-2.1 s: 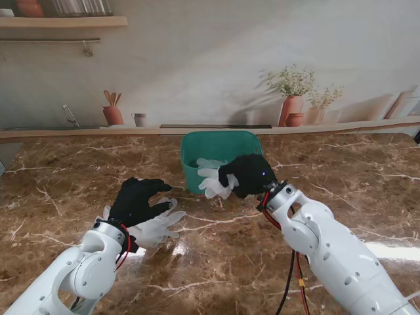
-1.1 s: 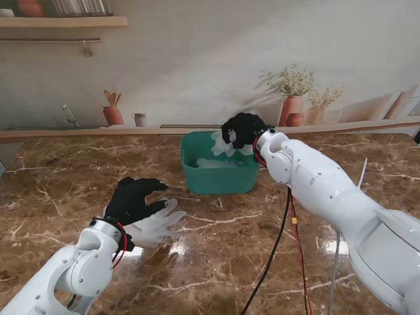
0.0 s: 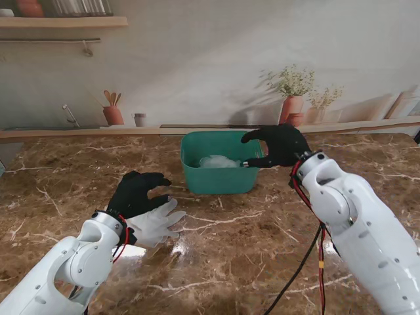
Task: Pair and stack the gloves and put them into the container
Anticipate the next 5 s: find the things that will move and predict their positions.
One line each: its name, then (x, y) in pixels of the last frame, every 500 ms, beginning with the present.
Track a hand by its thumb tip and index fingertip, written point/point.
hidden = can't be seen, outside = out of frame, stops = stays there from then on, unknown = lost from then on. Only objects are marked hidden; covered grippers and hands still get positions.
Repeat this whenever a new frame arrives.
translucent white glove: (152, 225) (152, 225) (152, 225) (152, 225) (152, 225) (152, 225) (148, 224) (149, 224) (156, 212) (196, 226) (197, 229)
left black robot hand: (170, 198)/(171, 183) (178, 198)/(178, 181) (152, 214)/(164, 194) (133, 225)/(153, 204) (135, 228)/(154, 209) (146, 230)/(163, 211) (152, 226)/(158, 217) (155, 215)/(156, 207) (165, 196)/(163, 188) (201, 203)/(202, 193) (205, 204)/(206, 194)
right black robot hand: (243, 164)/(242, 140) (252, 214)/(251, 186) (252, 218)/(252, 192) (251, 221)/(251, 195) (250, 221)/(249, 196) (249, 220)/(248, 197) (248, 220)/(247, 196) (247, 220)/(247, 196) (242, 217)/(241, 190) (228, 214)/(231, 167) (218, 222)/(216, 179)

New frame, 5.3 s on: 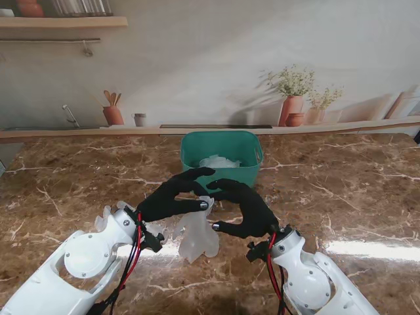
translucent white glove: (198, 231) (205, 223) (199, 228) (203, 234) (207, 241) (207, 254) (208, 258) (211, 253) (213, 248) stops
left black robot hand: (207, 205)/(208, 195) (203, 201)/(203, 192) (203, 201)/(203, 192) (198, 213)/(199, 204) (194, 225)/(195, 217) (194, 232)/(194, 224) (197, 226)/(195, 217) (199, 220)/(200, 210) (188, 218)/(193, 206) (164, 223)/(174, 211) (156, 232)/(170, 218)
right black robot hand: (213, 226)/(208, 186) (214, 236)/(213, 215) (205, 227)/(209, 206) (213, 229)/(216, 213) (221, 231)/(225, 220) (222, 235)/(226, 226) (222, 225)/(226, 217) (223, 219)/(228, 208) (227, 216)/(233, 199) (232, 215)/(240, 194) (232, 214)/(239, 195)

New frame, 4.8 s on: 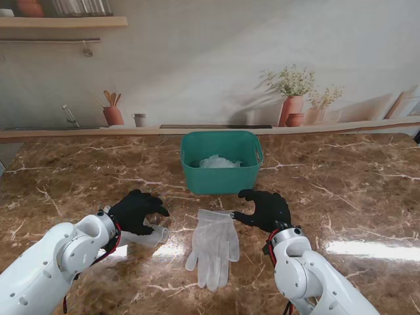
translucent white glove: (130, 228) (132, 228) (136, 229) (150, 235) (177, 233) (190, 232) (208, 231) (219, 224) (217, 225) (214, 225) (211, 222)
left black robot hand: (154, 231)/(168, 215) (159, 234)/(173, 222) (161, 233)/(165, 227) (168, 219)/(170, 211) (177, 213)/(177, 205) (178, 211)/(177, 203) (181, 210)/(179, 202) (187, 215)/(184, 207) (208, 239)/(207, 209) (208, 228)/(204, 203) (207, 217)/(197, 199)
right black robot hand: (232, 215)/(239, 195) (232, 214)/(239, 196) (229, 217)/(233, 197) (208, 235)/(210, 206) (189, 236)/(197, 196) (196, 225)/(202, 209) (205, 220)/(213, 207) (216, 211)/(225, 198) (211, 209)/(218, 198) (204, 210)/(210, 200) (207, 210)/(205, 198)

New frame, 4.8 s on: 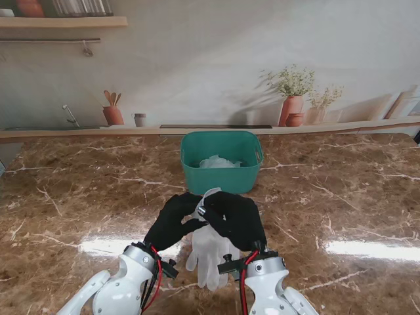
translucent white glove: (213, 226) (212, 226) (211, 230) (210, 232) (210, 232) (207, 254) (207, 273) (215, 256) (215, 251) stops
left black robot hand: (207, 222)/(203, 199) (207, 222)/(198, 200) (206, 227)/(198, 201) (202, 232)/(192, 204) (197, 222)/(190, 204) (188, 238)/(185, 226) (183, 256)/(180, 247) (196, 230)/(192, 220) (198, 220)/(196, 210) (192, 220)/(192, 206) (183, 219)/(182, 197)
right black robot hand: (199, 210)/(205, 201) (213, 210)/(219, 193) (216, 217)/(221, 194) (213, 217)/(216, 199) (212, 213)/(219, 203) (213, 233)/(219, 223) (215, 248)/(219, 239) (215, 219)/(221, 211) (220, 216)/(224, 207) (220, 217)/(223, 203) (217, 221)/(220, 196)

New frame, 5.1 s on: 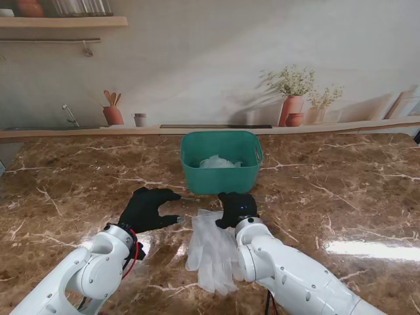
translucent white glove: (213, 248) (213, 249) (213, 248) (215, 250) (217, 252) (218, 252) (219, 253) (219, 253) (220, 242) (224, 240) (224, 238)
translucent white glove: (215, 251) (214, 251) (214, 250) (215, 251) (217, 251) (218, 252) (219, 252) (219, 252) (220, 241) (224, 239) (224, 238)
left black robot hand: (182, 219)/(180, 196) (177, 215)/(177, 194) (174, 214)/(174, 194) (175, 214)/(174, 195) (175, 213)/(175, 195) (170, 212)/(170, 192) (165, 210)/(164, 190) (162, 211)/(162, 191) (165, 211)/(164, 193) (170, 211)/(170, 193) (171, 211)/(171, 194)
right black robot hand: (217, 222)/(219, 196) (216, 229)/(212, 211) (216, 219)/(215, 209) (215, 242)/(216, 231) (215, 264)/(216, 254) (212, 259)/(200, 245) (209, 249)/(182, 230) (211, 245)/(192, 238) (213, 224)/(204, 221) (231, 238)/(223, 237) (236, 261)/(227, 253)

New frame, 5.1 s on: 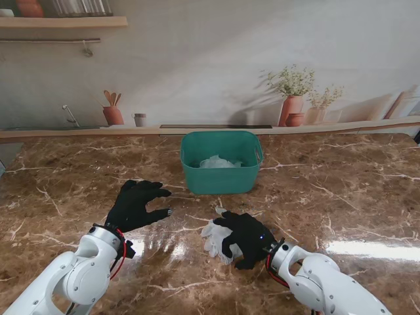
translucent white glove: (224, 238) (226, 234) (231, 216) (228, 185) (224, 149) (225, 149) (223, 154) (216, 163) stops
translucent white glove: (224, 238) (226, 234) (231, 216) (228, 184) (224, 148) (225, 149) (223, 153) (216, 162) stops
left black robot hand: (171, 211)/(171, 194) (172, 212)/(172, 194) (172, 213)/(172, 195) (171, 212)/(171, 194) (171, 211)/(170, 193) (168, 210)/(167, 193) (166, 210)/(166, 192) (168, 209)/(167, 191) (174, 201)/(172, 181) (182, 198)/(182, 176) (183, 201)/(184, 178)
right black robot hand: (236, 266)/(227, 255) (231, 243)/(224, 234) (234, 221)/(227, 214) (230, 186)/(223, 180) (225, 146)/(217, 141) (226, 146)/(218, 141) (224, 147)/(216, 138) (222, 152)/(214, 134) (236, 163)/(234, 137) (244, 201)/(243, 171) (248, 209)/(248, 180)

